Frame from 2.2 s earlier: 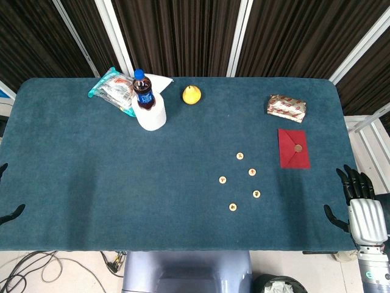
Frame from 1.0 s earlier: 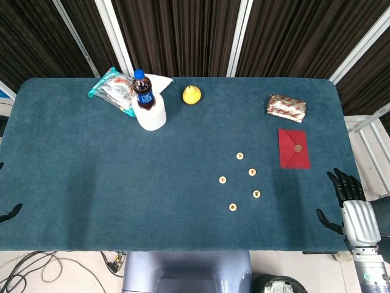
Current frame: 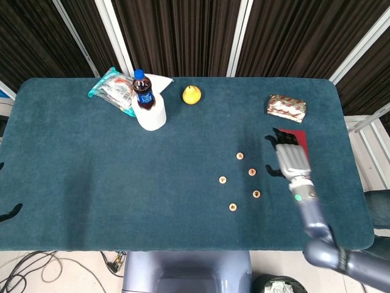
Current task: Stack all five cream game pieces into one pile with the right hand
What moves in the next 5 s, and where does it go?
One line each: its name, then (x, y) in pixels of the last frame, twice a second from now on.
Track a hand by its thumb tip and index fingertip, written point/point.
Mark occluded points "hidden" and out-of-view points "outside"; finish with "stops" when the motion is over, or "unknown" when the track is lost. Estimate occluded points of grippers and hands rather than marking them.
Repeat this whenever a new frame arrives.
cream game piece with X mark: (240, 156) (240, 156) (240, 156) (240, 156) (240, 156) (240, 156) (240, 157) (240, 158) (244, 165) (251, 171) (252, 172)
right robot hand: (267, 165)/(266, 137) (244, 161)/(244, 145) (239, 161)/(240, 149) (238, 161)/(239, 151) (239, 161)/(240, 152) (239, 161)/(241, 152) (239, 161)/(240, 153) (240, 162)/(241, 154) (244, 169)/(244, 161) (251, 175)/(251, 166) (252, 176)/(252, 167)

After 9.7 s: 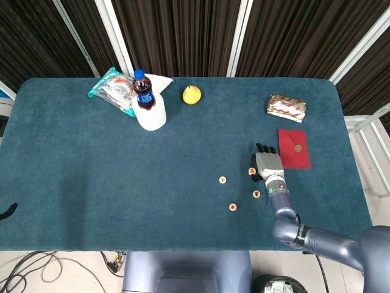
cream game piece with dark character: (257, 194) (257, 194) (257, 194) (257, 194) (257, 194) (257, 194) (257, 194) (257, 194) (257, 194) (256, 193) (256, 181)
right robot hand: (252, 175)/(252, 167) (250, 172)/(249, 156) (261, 187)/(259, 171) (259, 198)/(257, 182) (258, 202)/(257, 188) (258, 200)/(257, 188) (257, 199)/(257, 189) (257, 199)/(257, 190) (257, 198)/(257, 190) (256, 197)/(257, 188) (256, 185)/(256, 176)

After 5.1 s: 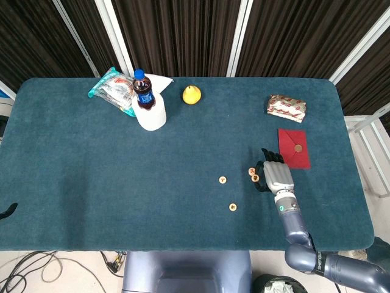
cream game piece with dark character: (255, 178) (256, 172) (254, 172) (253, 170) (252, 170) (252, 170) (252, 170) (252, 170) hidden (252, 170) (252, 170)
right robot hand: (255, 183)/(256, 173) (255, 176)/(257, 168) (254, 176)/(255, 167) (253, 175)/(253, 165) (252, 175)/(253, 166) (252, 175)/(253, 166) (251, 175)/(251, 165) (244, 175)/(244, 164) (230, 182)/(228, 167) (226, 184)/(225, 171) (224, 185)/(223, 174)

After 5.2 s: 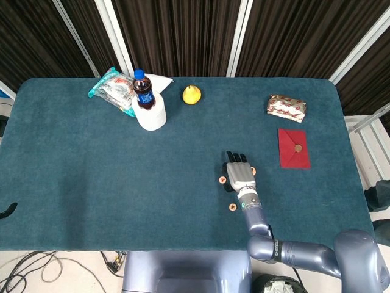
cream game piece with Y mark: (222, 180) (222, 180) (222, 180) (223, 180) (232, 174) (244, 169) (251, 169) stops
right robot hand: (224, 184)/(223, 175) (224, 184)/(223, 175) (223, 185)/(223, 176) (223, 184)/(224, 176) (232, 178)/(232, 169) (244, 174)/(244, 165) (251, 173)/(252, 165) stops

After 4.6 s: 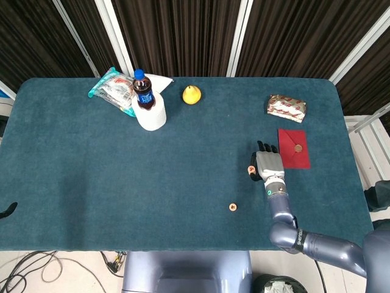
right robot hand: (251, 173)/(252, 165) (252, 174)/(252, 165) (252, 173)/(253, 165) (253, 172)/(253, 163) (249, 172)/(249, 157) (241, 192)/(238, 175) (233, 209)/(227, 191) (230, 212)/(224, 196) (234, 213)/(228, 199) (234, 212)/(231, 202) (234, 211)/(232, 203)

